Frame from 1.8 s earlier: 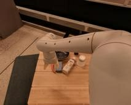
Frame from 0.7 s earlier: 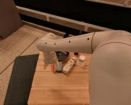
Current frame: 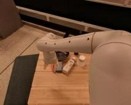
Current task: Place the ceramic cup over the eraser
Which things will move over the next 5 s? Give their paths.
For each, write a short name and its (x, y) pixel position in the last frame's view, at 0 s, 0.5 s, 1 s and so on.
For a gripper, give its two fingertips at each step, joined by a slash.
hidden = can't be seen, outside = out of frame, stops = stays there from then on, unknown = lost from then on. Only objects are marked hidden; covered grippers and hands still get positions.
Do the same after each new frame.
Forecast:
robot's right gripper: (46, 69)/(59, 68) (46, 69)/(59, 67) (49, 62)/(61, 60) (51, 62)/(63, 59) (61, 60)/(73, 59) (68, 57)/(79, 56) (74, 54)/(85, 55) (81, 54)/(92, 56) (79, 54)/(90, 56) (77, 54)/(88, 56) (78, 56)/(88, 57)

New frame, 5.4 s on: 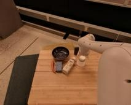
white ceramic cup: (81, 61) (82, 61) (83, 60) (83, 59) (82, 54) (82, 51) (81, 48) (80, 44) (78, 43) stops
robot's right gripper: (77, 58)/(87, 59) (80, 59)/(87, 60) (83, 59)/(84, 59) (84, 57)/(85, 57) (83, 51)/(84, 51) (83, 48)/(84, 48) (83, 47)/(84, 47) (80, 40)/(81, 40) (77, 40)/(78, 40) (79, 41)/(80, 41) (79, 42)/(80, 42)

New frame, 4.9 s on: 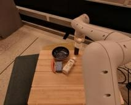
white ceramic cup: (79, 44) (78, 44) (77, 45) (77, 46) (77, 47) (78, 48) (77, 47) (77, 48) (76, 49) stops
robot's right gripper: (79, 41)/(80, 41) (78, 42)/(79, 43) (78, 43)/(78, 43) (78, 44)/(78, 44) (78, 46)/(79, 46) (78, 46)/(79, 46) (77, 46)/(78, 46) (77, 46)/(78, 46) (76, 47)/(77, 47) stops

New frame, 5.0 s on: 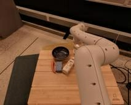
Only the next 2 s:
robot's right gripper: (77, 48)/(78, 48) (76, 49)/(77, 49) (76, 49)/(77, 49) (75, 49)/(79, 49) (72, 49)/(82, 50)

